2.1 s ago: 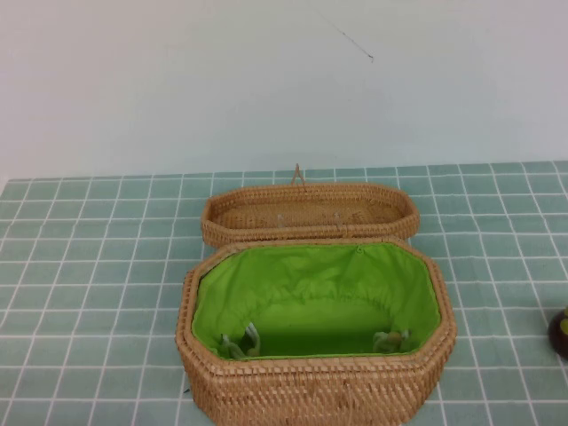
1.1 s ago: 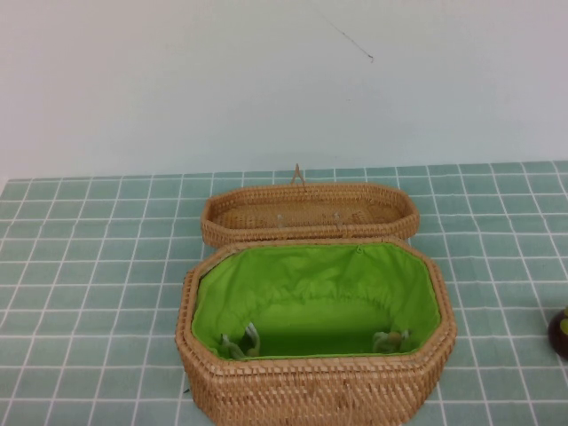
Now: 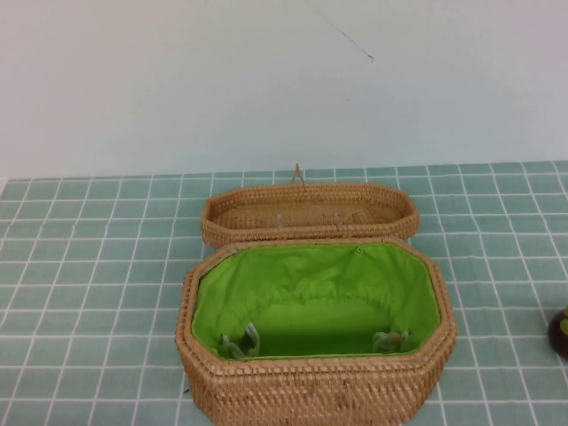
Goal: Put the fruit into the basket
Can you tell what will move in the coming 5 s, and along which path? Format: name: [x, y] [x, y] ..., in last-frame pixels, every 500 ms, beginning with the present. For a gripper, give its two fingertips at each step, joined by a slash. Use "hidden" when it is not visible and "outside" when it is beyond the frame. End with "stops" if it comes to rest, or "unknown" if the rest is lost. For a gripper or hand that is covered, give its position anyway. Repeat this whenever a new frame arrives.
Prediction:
robot's right gripper: outside outside outside outside outside outside outside outside outside outside [566, 313]/outside

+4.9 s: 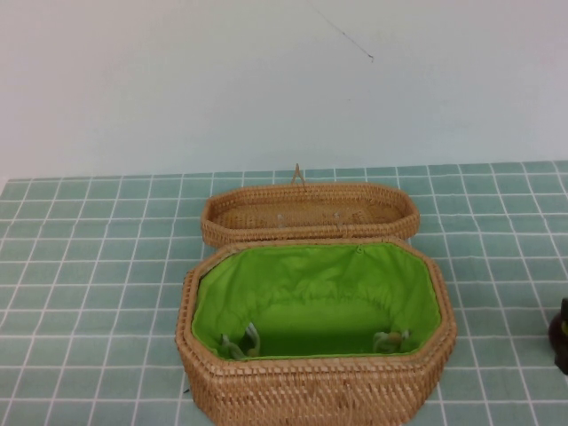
dark purple mangosteen: [564, 333] [560, 329] [564, 338] [561, 337] [556, 320] [548, 298] [524, 280] [434, 279] [344, 278] [358, 296] [353, 313]
robot's right gripper: outside outside outside outside [559, 300]/outside [565, 297]/outside [530, 197]/[534, 195] [378, 162]/[380, 159] [321, 238]/[323, 235] [330, 260]/[331, 256] [328, 265]/[334, 254]

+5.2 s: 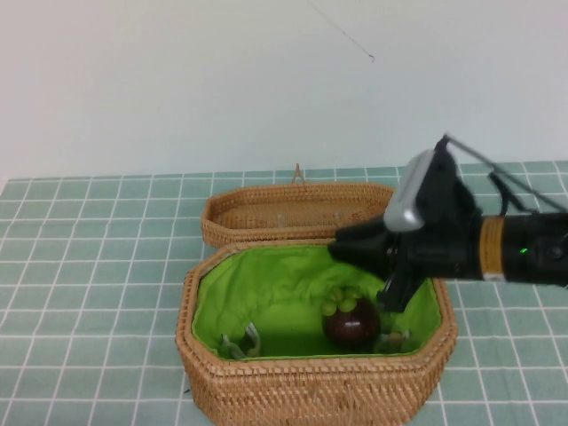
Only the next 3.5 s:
robot's right gripper: [334, 250]/[339, 240] outside outside outside outside outside outside outside

